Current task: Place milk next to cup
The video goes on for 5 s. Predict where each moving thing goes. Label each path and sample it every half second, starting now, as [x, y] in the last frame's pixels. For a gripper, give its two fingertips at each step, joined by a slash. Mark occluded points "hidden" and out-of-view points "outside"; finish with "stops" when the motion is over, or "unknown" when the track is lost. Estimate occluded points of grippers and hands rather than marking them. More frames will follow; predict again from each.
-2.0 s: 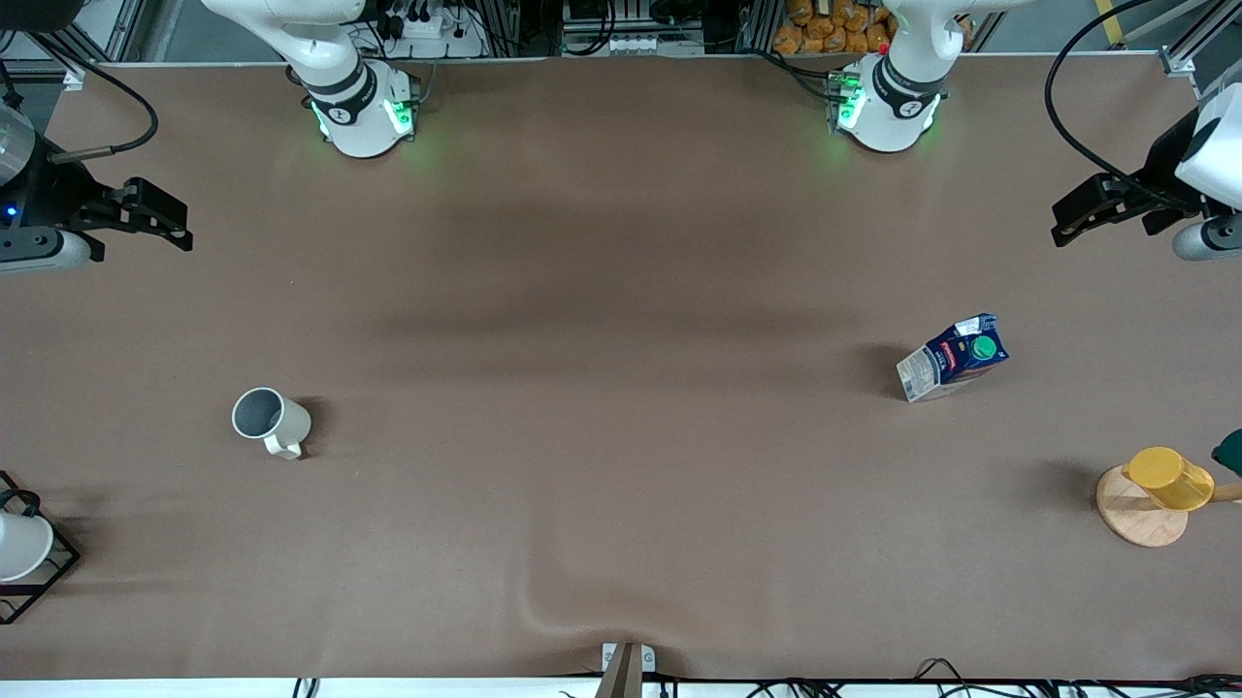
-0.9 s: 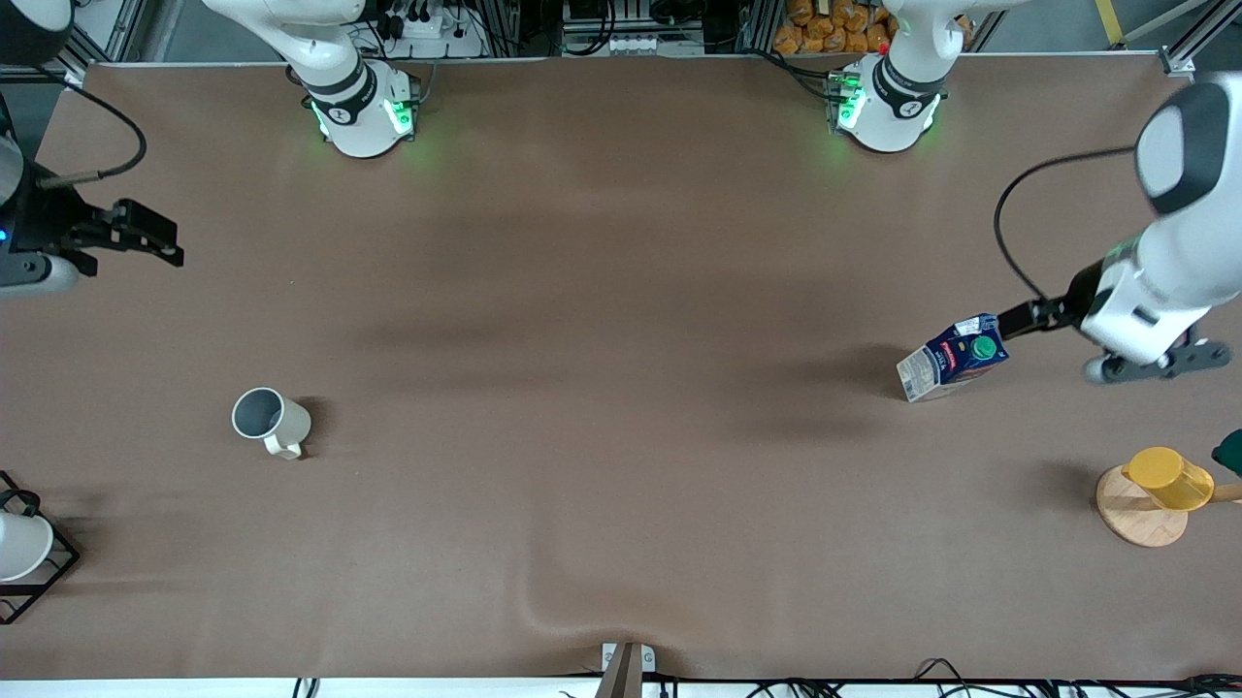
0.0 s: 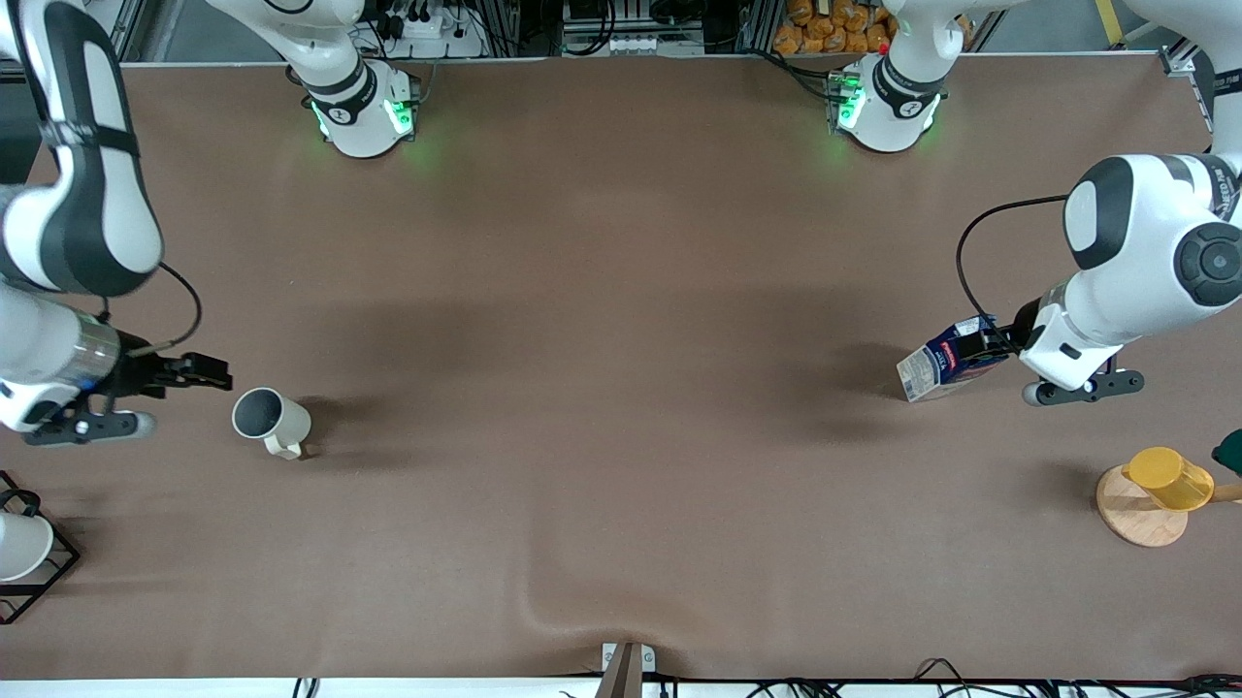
light grey mug: [272, 421] [272, 421] [272, 421] [278, 417] [283, 414] [289, 409] [290, 409] [294, 407] [394, 391] [547, 366] [625, 357]
blue and white milk carton: [951, 359] [951, 359] [951, 359] [954, 359] [958, 359] [965, 353] [965, 349] [965, 349] [959, 349] [949, 346] [916, 332]
robot's left gripper: [964, 356]/[1023, 346] [960, 359]/[1016, 348] [954, 356]/[1010, 346] [959, 352]/[993, 346] [967, 357]/[990, 353] [976, 346]/[1001, 343] [977, 342]/[1003, 339] [976, 342]/[1001, 339] [974, 342]/[999, 339] [959, 340]/[984, 338] [942, 326]/[968, 325]
robot's right gripper: [166, 391]/[228, 384] [165, 407]/[219, 399] [185, 426]/[226, 421] [208, 424]/[242, 420] [216, 420]/[250, 415] [218, 415]/[255, 408] [240, 419]/[264, 414] [257, 411]/[259, 410] [344, 389]/[347, 389] [552, 343]/[555, 344] [612, 354]/[615, 355]

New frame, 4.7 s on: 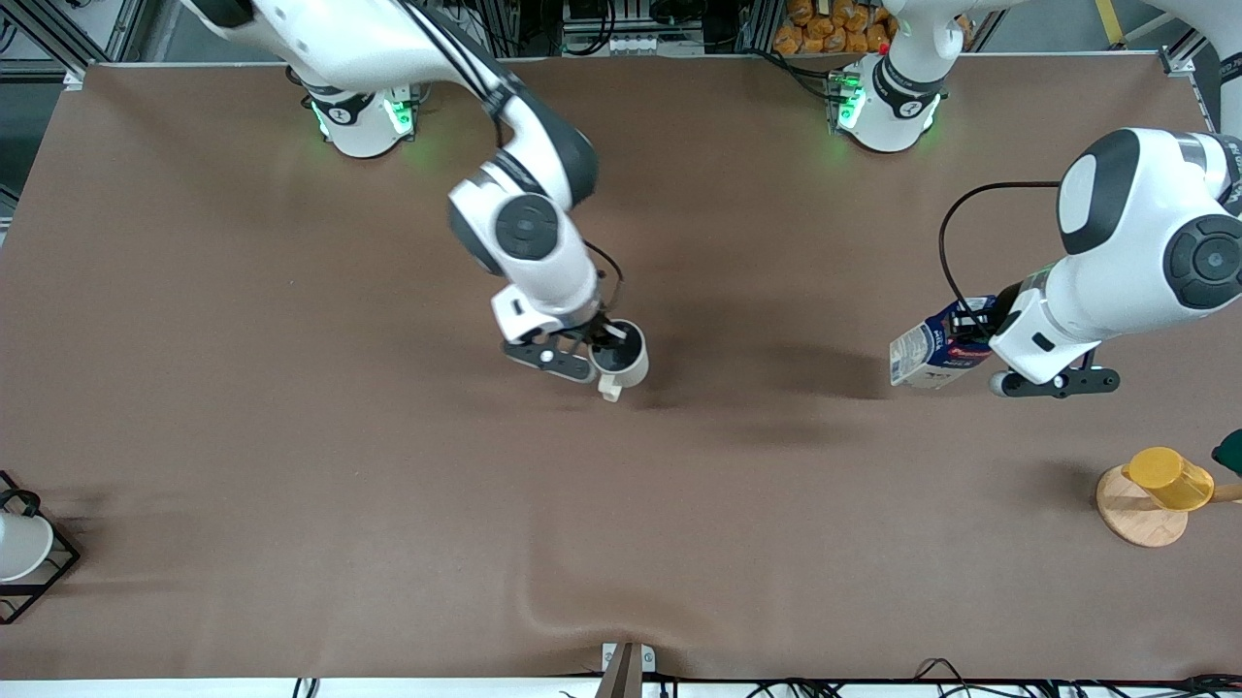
light grey mug: [619, 355] [629, 359] [639, 363] stops
blue and white milk carton: [943, 343] [896, 323] [849, 302] [796, 282] [723, 263] [655, 260] [646, 279] [646, 286] [646, 293] [646, 301] [646, 304]
robot's left gripper: [955, 334]/[980, 333] [921, 313]/[947, 312] [863, 290]/[889, 287] [800, 263]/[826, 259] [708, 234]/[733, 231] [635, 242]/[658, 239] [633, 266]/[656, 263] [638, 276]/[661, 273] [631, 285]/[655, 282] [636, 294]/[660, 291] [626, 299]/[665, 294]
robot's right gripper: [594, 345]/[596, 345] [622, 356]/[624, 357] [608, 357]/[636, 368] [532, 361]/[584, 383] [385, 349]/[449, 362] [154, 345]/[227, 342] [1, 280]/[81, 272] outside/[80, 275] outside/[81, 287] [24, 314]/[108, 299] [25, 308]/[109, 293]

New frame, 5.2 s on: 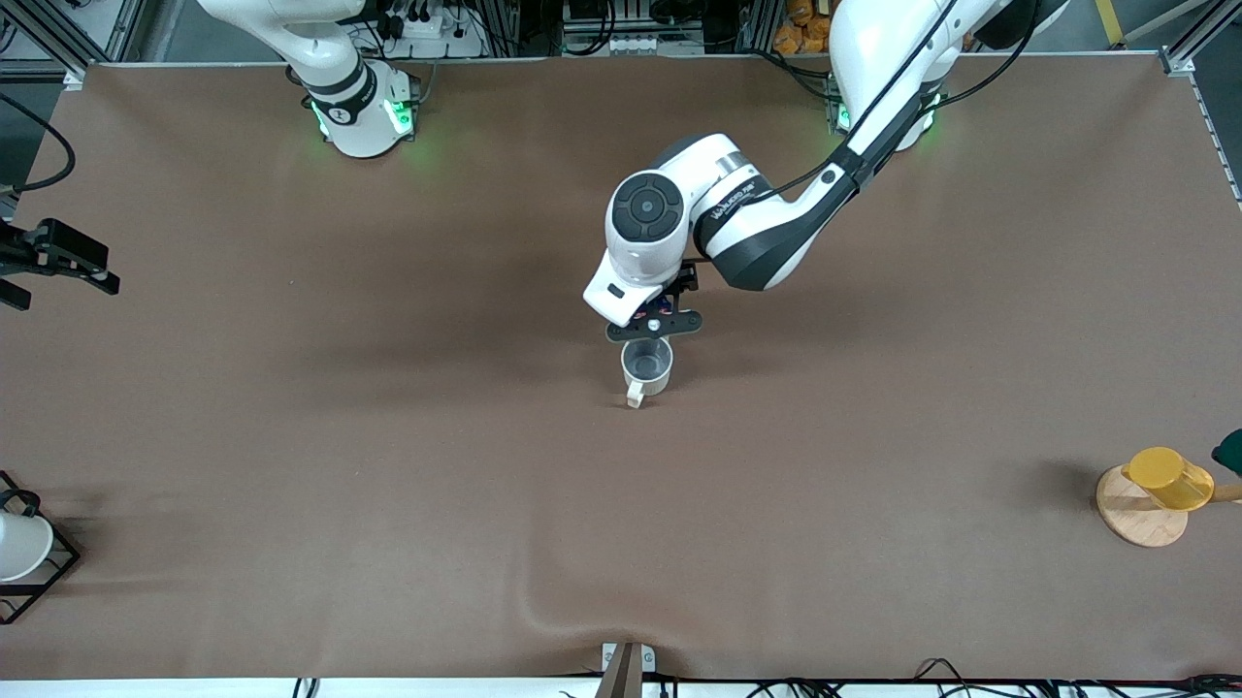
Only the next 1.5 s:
robot's left gripper: [616, 301]/[670, 293] [676, 305]/[741, 289] [938, 308]/[1019, 292] [1041, 290]/[1119, 276]

